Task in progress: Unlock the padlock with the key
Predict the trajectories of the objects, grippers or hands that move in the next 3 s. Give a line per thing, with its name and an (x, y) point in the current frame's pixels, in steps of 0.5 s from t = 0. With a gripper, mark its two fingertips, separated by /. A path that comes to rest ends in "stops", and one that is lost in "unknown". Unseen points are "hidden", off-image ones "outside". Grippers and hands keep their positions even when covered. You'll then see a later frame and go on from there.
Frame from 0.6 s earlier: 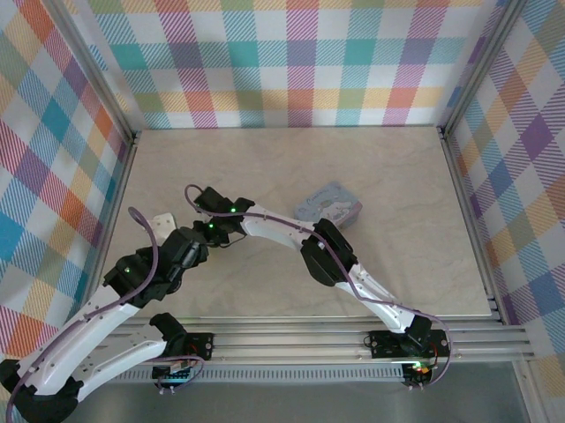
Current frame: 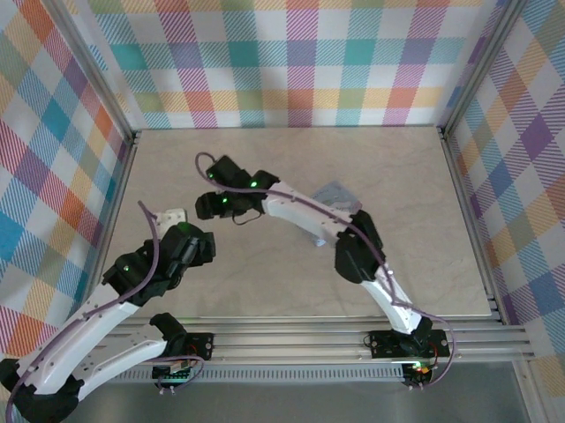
robot's left gripper: (166, 241)/(204, 237) (185, 210)/(220, 208) (181, 200)/(212, 195) (165, 222)/(195, 215) (169, 215)/(199, 209) (174, 216)/(204, 211) (179, 210)/(208, 207)
robot's right gripper: (203, 212)/(221, 209) (271, 200)/(303, 194) (367, 193)/(400, 198) (384, 203)/(415, 209) (382, 205)/(411, 209) (379, 204)/(408, 206) (378, 203)/(407, 206)

